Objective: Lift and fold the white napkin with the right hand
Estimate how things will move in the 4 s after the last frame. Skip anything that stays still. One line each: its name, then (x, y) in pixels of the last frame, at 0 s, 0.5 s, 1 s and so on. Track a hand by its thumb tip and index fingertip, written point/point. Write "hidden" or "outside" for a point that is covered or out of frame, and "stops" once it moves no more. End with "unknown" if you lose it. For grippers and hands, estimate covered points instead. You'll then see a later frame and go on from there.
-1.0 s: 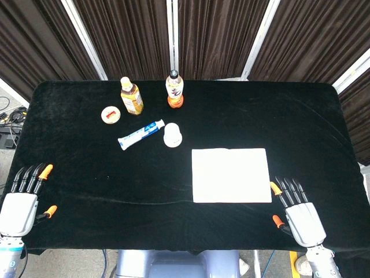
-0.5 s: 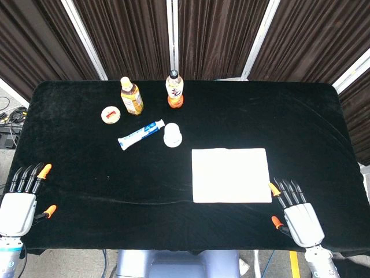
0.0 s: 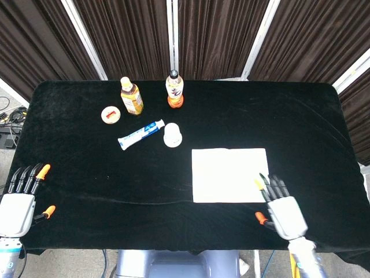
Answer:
white napkin: (231, 175) (231, 175) (231, 175) (231, 175) (232, 174) (234, 170) (241, 165) (252, 163) (254, 167)
right robot hand: (257, 213)/(256, 180) (212, 212)/(209, 179) (209, 210)/(205, 178) (209, 207)/(206, 176) (209, 200)/(207, 171) (211, 192)/(210, 166) (225, 181)/(225, 156) (254, 181)/(258, 154) (264, 193)/(266, 163)

